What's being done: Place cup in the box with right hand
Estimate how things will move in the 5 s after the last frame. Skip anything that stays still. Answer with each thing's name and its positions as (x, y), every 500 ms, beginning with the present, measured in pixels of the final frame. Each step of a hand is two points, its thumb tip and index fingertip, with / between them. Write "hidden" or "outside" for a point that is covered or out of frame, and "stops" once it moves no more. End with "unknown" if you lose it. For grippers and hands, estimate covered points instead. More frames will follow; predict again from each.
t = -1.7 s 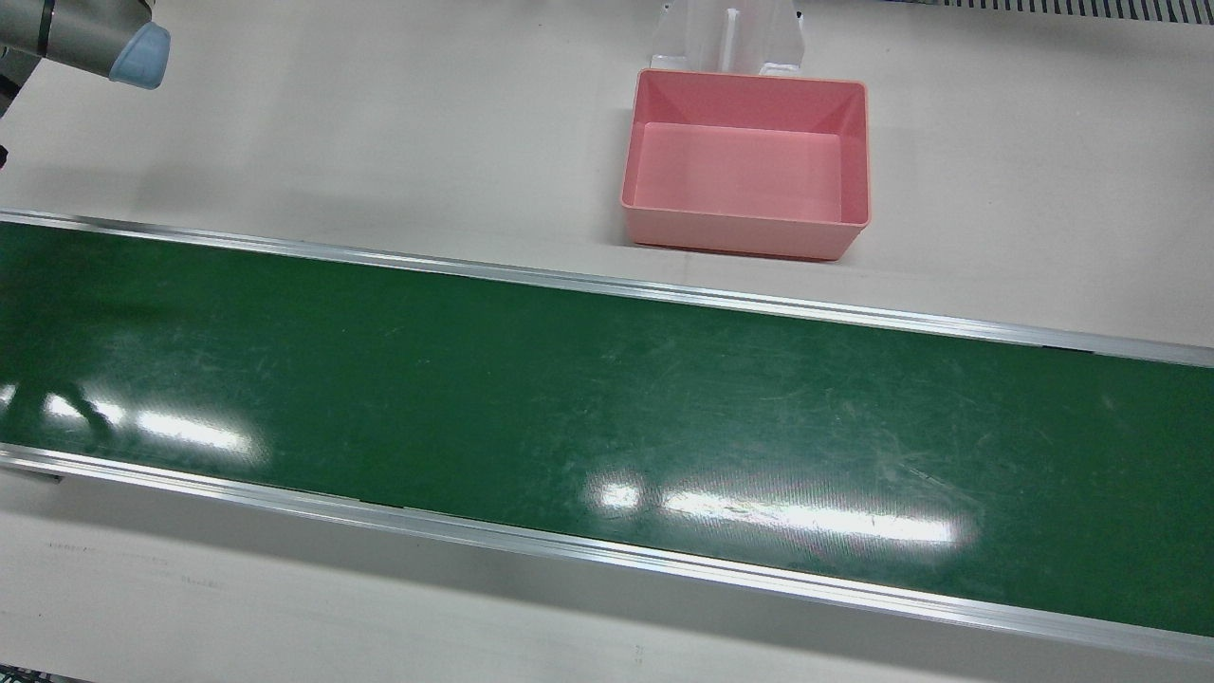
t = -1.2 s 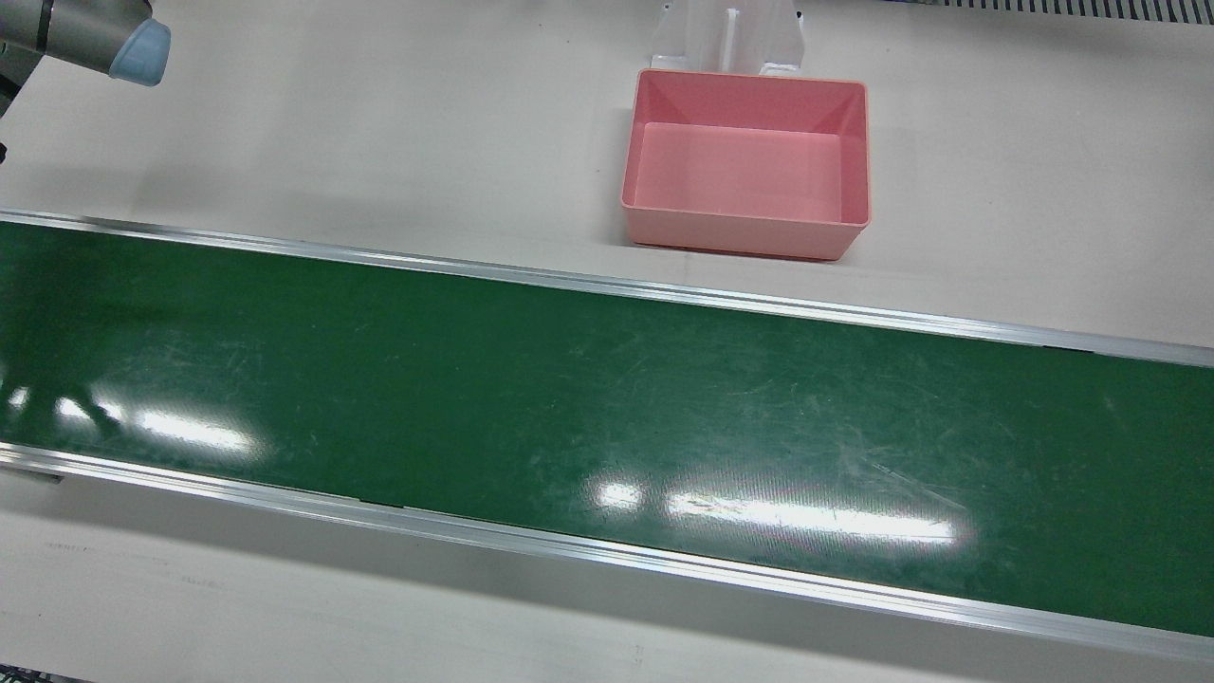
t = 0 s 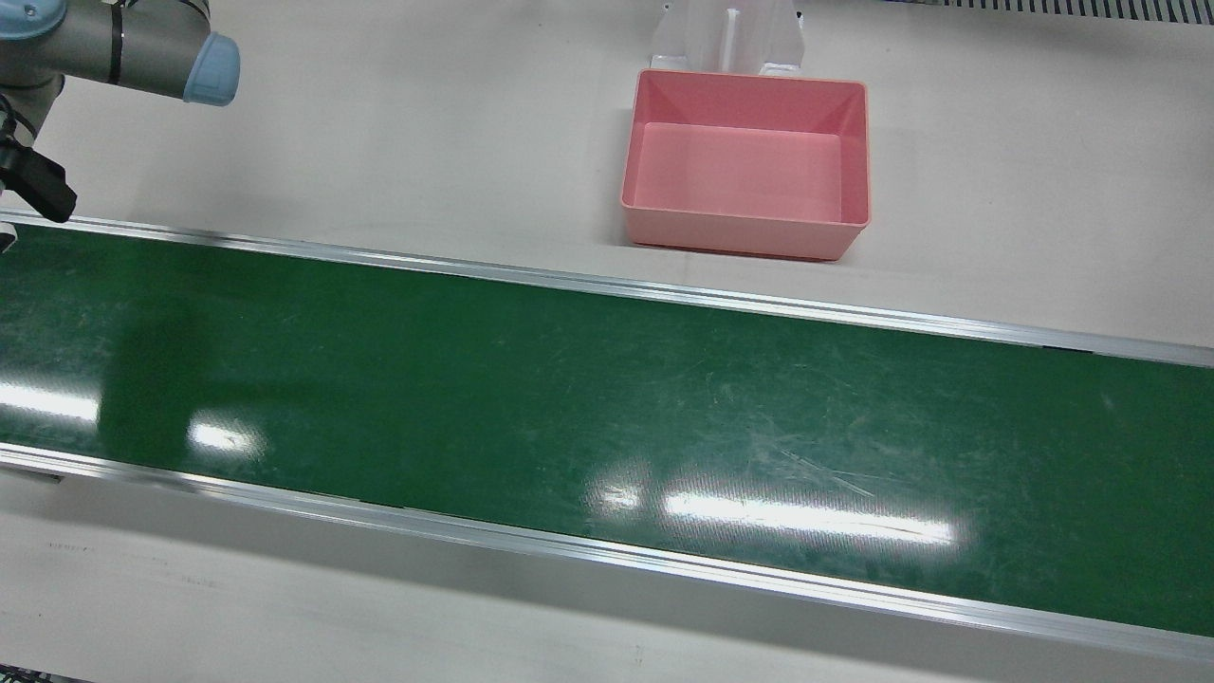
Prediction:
light blue plastic cup: hidden hidden hidden hidden hidden hidden hidden (1210, 510) (1179, 502) (1137, 495) (1094, 489)
white and black five-fingered robot hand: (13, 237)/(0, 370) (139, 277)/(61, 413) (184, 287)/(90, 425) (203, 285)/(106, 426) (191, 252)/(94, 410) (197, 241)/(107, 406) (224, 254)/(148, 413) (251, 266)/(188, 420) (251, 278)/(181, 437) (246, 280)/(176, 441) (241, 281)/(171, 444)

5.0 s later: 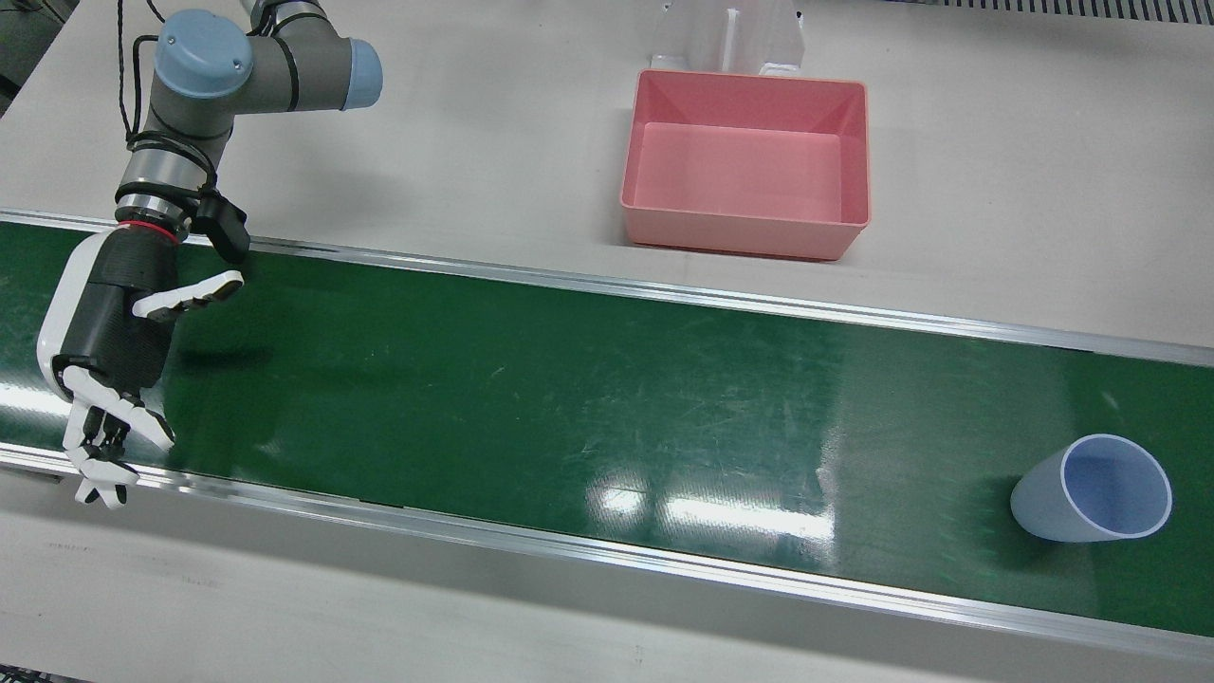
light blue plastic cup: (1095, 490) (1048, 483) (1001, 476) (954, 469) (908, 462) (862, 455) (818, 448) (774, 441) (730, 435) (687, 429) (644, 423)
white and black five-fingered robot hand: (241, 281)/(171, 444) (246, 285)/(180, 445) (251, 289)/(188, 446) (258, 291)/(195, 447) (266, 294)/(202, 447) (271, 296)/(207, 448) (272, 298)/(210, 448) (273, 300)/(212, 448) stops

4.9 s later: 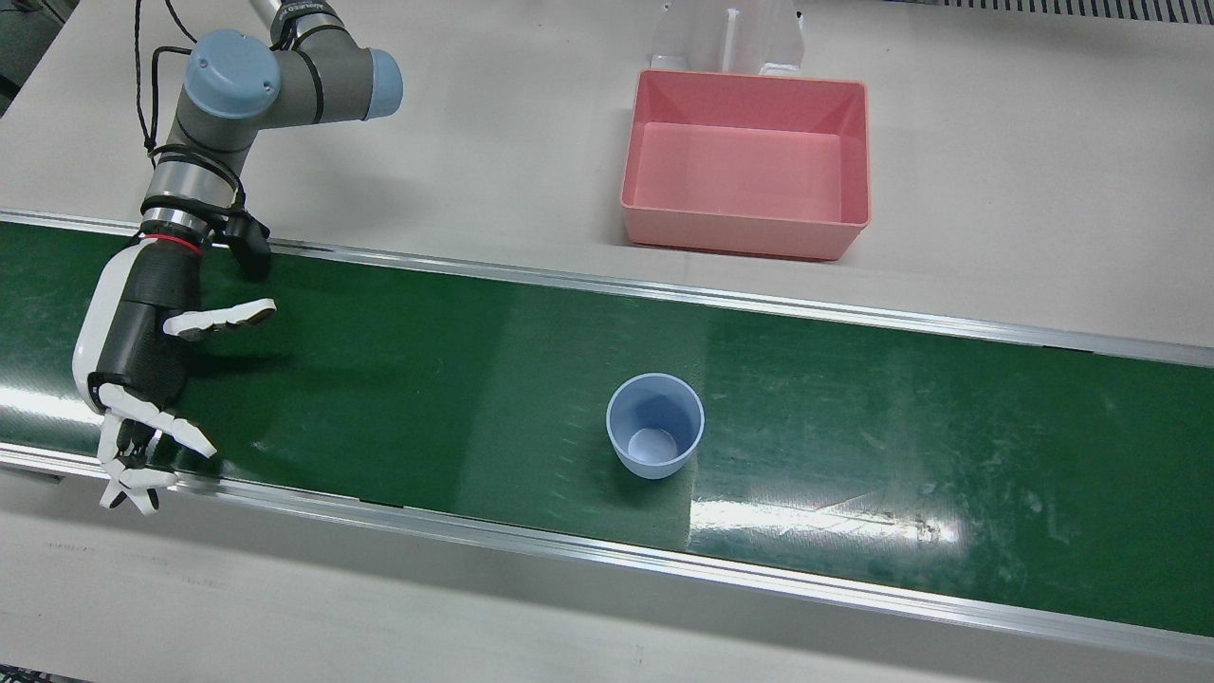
light blue plastic cup: (654, 425) (612, 419) (569, 413) (527, 407) (486, 402) (446, 397) (407, 391) (369, 385) (332, 381) (296, 377) (271, 373)
white and black five-fingered robot hand: (275, 307)/(212, 453) (277, 307)/(214, 455) (279, 307)/(216, 457) (283, 307)/(220, 459) (294, 303)/(235, 455) (306, 300)/(249, 451) (312, 298)/(258, 449) (314, 299)/(262, 447) (316, 300)/(264, 446) (316, 300)/(265, 446) (317, 312)/(263, 439)

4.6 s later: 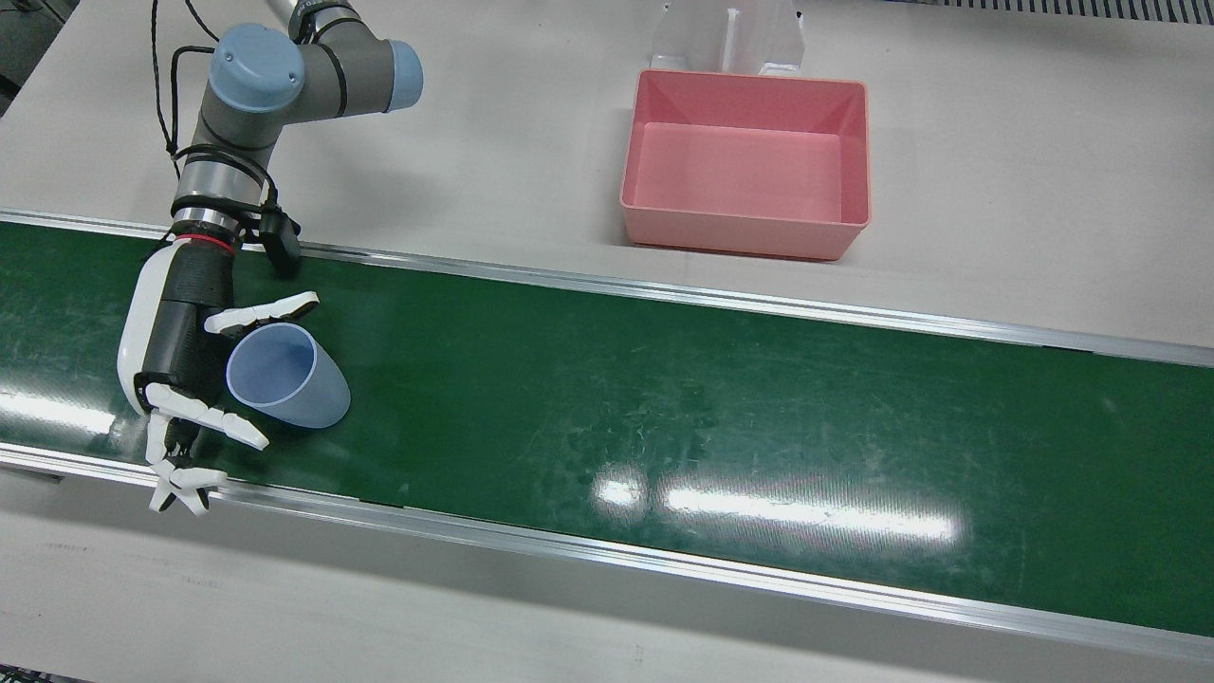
light blue plastic cup: (286, 376) (265, 372) (247, 363) (255, 314) (354, 250) (497, 179) (640, 107) (705, 77) (713, 75) (711, 73) (696, 104)
white and black five-fingered robot hand: (317, 300)/(266, 446) (318, 317)/(263, 437) (320, 327)/(261, 424) (330, 274)/(273, 372) (417, 209)/(379, 303) (541, 139)/(532, 226) (665, 69)/(684, 150) (715, 28)/(750, 119) (712, 8)/(755, 122) (721, 7)/(754, 119) (698, 16)/(731, 120)

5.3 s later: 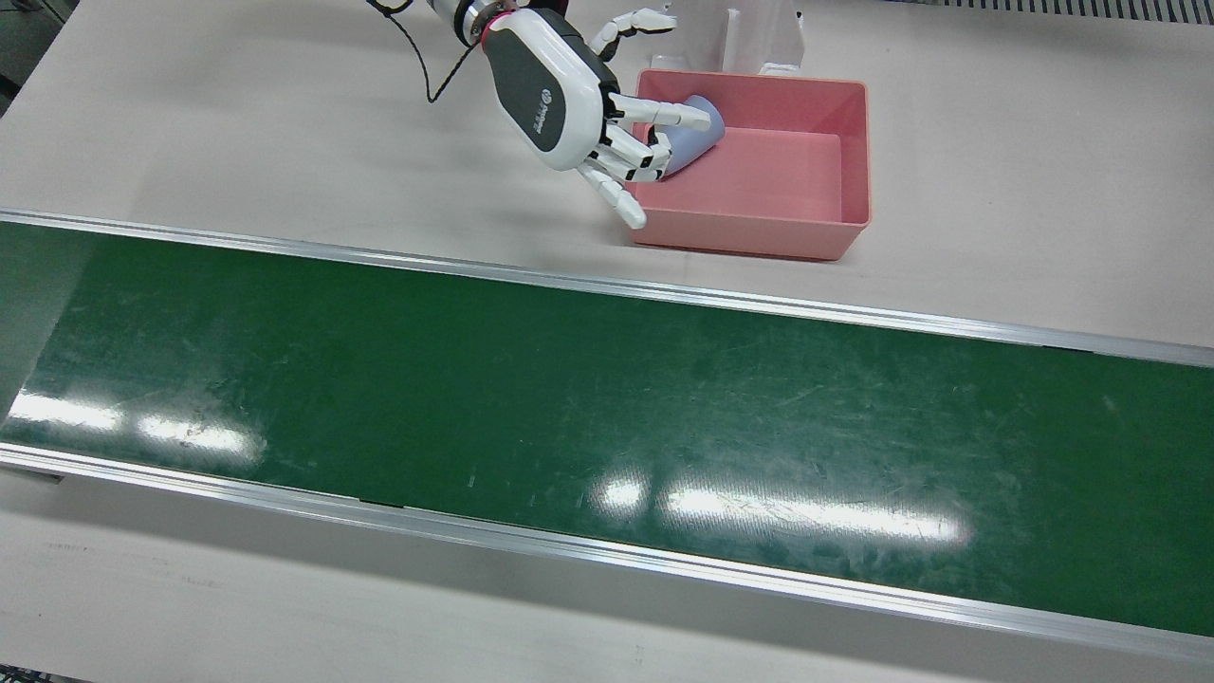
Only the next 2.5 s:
white and black five-fingered robot hand: (673, 23)/(709, 121) (399, 70)/(396, 213) (125, 117)/(83, 304) outside outside outside

